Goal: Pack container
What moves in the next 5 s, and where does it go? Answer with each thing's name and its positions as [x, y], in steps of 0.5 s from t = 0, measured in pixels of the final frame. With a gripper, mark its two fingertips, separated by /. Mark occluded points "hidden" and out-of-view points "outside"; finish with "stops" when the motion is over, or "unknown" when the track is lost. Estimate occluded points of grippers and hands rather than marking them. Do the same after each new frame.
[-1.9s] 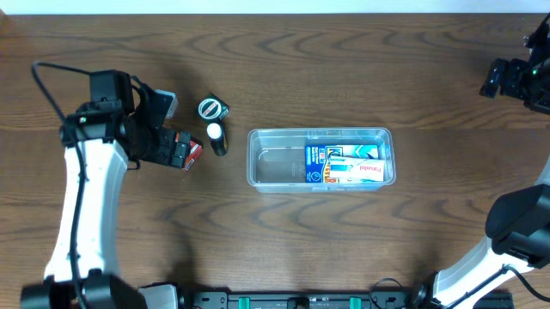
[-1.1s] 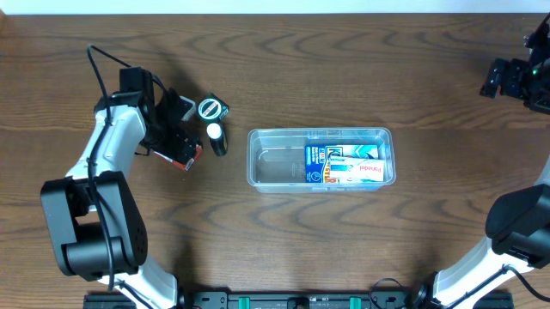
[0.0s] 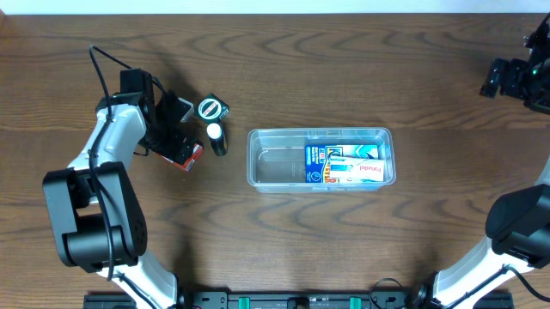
small red box: [180, 150] [180, 150] [180, 150] [180, 150] [180, 144] [181, 116] [181, 88] [269, 109] hidden hidden hidden
robot's left gripper: [158, 137]/[189, 154] [160, 139]/[191, 155] [163, 141]/[194, 157] [164, 144]/[194, 160] [166, 145]/[191, 157] [153, 118]/[183, 126] [171, 91]/[205, 91] [253, 111]/[285, 118] [278, 142]/[310, 149] [273, 146]/[305, 151] [271, 153]/[303, 157]

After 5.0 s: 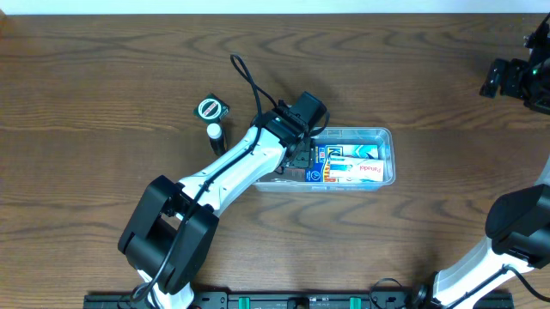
robot's left gripper: [271, 153]/[303, 157] [268, 154]/[300, 155] [264, 152]/[304, 153] [263, 155]/[302, 161] [260, 157]/[299, 169] [263, 93]/[307, 108] [175, 67]/[217, 78] [184, 95]/[218, 108] [189, 101]/[220, 116] [197, 106]/[226, 123] [201, 108]/[222, 117]

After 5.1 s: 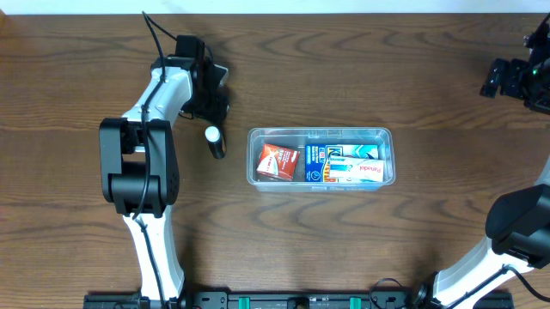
dark green box with white round logo: [211, 109] [208, 107] [201, 97] hidden [278, 160] [279, 159] stops
robot's left gripper: [201, 108]/[222, 116] [200, 115]/[222, 117] [192, 99]/[218, 100] [243, 126]/[271, 130] [267, 157]/[295, 162] [269, 157]/[295, 161] [266, 157]/[291, 162] [264, 156]/[293, 160] [261, 156]/[299, 161] [271, 153]/[310, 157] [259, 152]/[297, 154]

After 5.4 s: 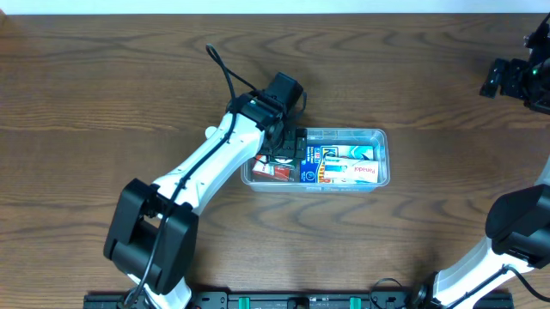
robot's left gripper: [258, 147]/[298, 150] [298, 154]/[312, 158] [308, 156]/[309, 156] [304, 156]/[304, 156] [302, 160]/[303, 160] [294, 157]/[309, 162] [293, 153]/[315, 160] [302, 138]/[326, 147] [208, 105]/[238, 106] [197, 120]/[225, 117] [195, 137]/[222, 132]

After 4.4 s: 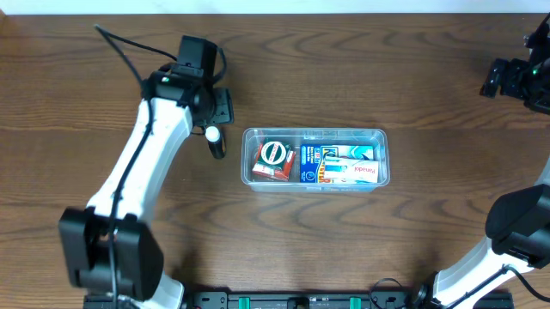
dark bottle with white cap: [215, 142] [215, 142] [215, 142] [215, 145] [216, 148] hidden hidden hidden hidden [271, 172] [272, 173]
robot's left gripper: [197, 115]/[225, 112] [195, 134]/[222, 129] [201, 136]/[217, 133] [209, 136]/[216, 135] [207, 133]/[215, 131] [230, 136]/[238, 137] [252, 163]/[259, 169] [261, 158]/[266, 165] [265, 154]/[270, 161] [268, 155]/[272, 162] [272, 161]/[275, 168]

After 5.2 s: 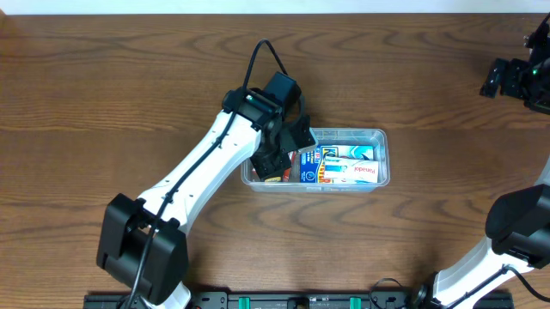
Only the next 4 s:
robot's left gripper: [272, 163]/[275, 170] [273, 163]/[275, 170] [277, 163]/[280, 173] [275, 155]/[284, 181] [275, 132]/[290, 161] [220, 133]/[259, 175] [179, 183]/[224, 226] [173, 193]/[219, 225] [155, 173]/[205, 187]

